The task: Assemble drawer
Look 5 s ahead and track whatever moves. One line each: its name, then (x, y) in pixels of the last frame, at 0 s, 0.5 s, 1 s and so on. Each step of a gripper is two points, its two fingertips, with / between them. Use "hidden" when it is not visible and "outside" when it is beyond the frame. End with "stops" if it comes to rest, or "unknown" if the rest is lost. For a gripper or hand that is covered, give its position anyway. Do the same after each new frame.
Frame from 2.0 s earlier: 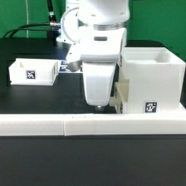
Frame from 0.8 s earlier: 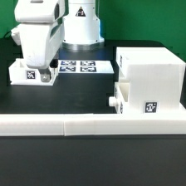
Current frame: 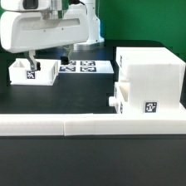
white drawer with knob: (34, 72) (34, 72) (34, 72) (34, 72) (34, 72) (34, 72) (35, 72) (35, 72) (41, 68) (58, 68) (63, 70)
gripper: (38, 70)/(62, 64) (36, 66)/(65, 63) (39, 60)/(65, 59) (39, 61)/(65, 60) (44, 71)/(68, 70) (43, 74)/(68, 73) (52, 74)/(59, 73) (55, 74)/(56, 74) (60, 70)/(61, 70) (77, 66)/(79, 66) (80, 69)/(82, 68)

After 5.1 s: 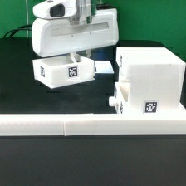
white drawer with knob: (63, 71) (70, 72) (77, 74) (83, 76) (87, 77) (91, 78) (94, 80) (95, 82) (96, 82) (97, 82) (100, 83)
gripper: (78, 69)/(79, 69) (76, 71)/(77, 70) (73, 71)/(73, 70) (71, 72)/(71, 71) (75, 74)/(75, 73) (76, 74)/(76, 74) (78, 74)/(78, 74) (81, 79)/(81, 78) (82, 78)/(82, 78) (82, 77)/(82, 76) (85, 77)/(85, 77)

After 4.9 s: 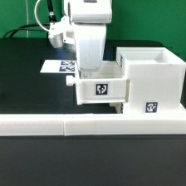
white drawer with knob: (100, 83) (102, 83) (103, 84) (103, 83) (105, 83) (106, 84) stops
gripper: (84, 77)/(84, 77) (86, 78)/(86, 78) (89, 79)/(89, 78) (88, 78)/(88, 78) (89, 78)/(89, 77) (93, 80)/(92, 79) (90, 80)/(90, 80) (93, 82)/(92, 81) (92, 82)/(91, 78) (94, 73)/(92, 62) (67, 55)/(65, 44)

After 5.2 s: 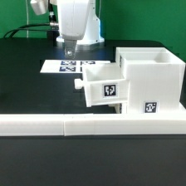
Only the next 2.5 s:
white drawer with knob: (107, 84) (107, 84) (107, 84) (112, 83) (123, 82) (138, 82)
gripper: (69, 55)/(68, 45) (60, 73)/(57, 60) (64, 82)/(63, 68) (72, 83)/(73, 68) (86, 83)/(88, 68) (103, 84)/(107, 69)

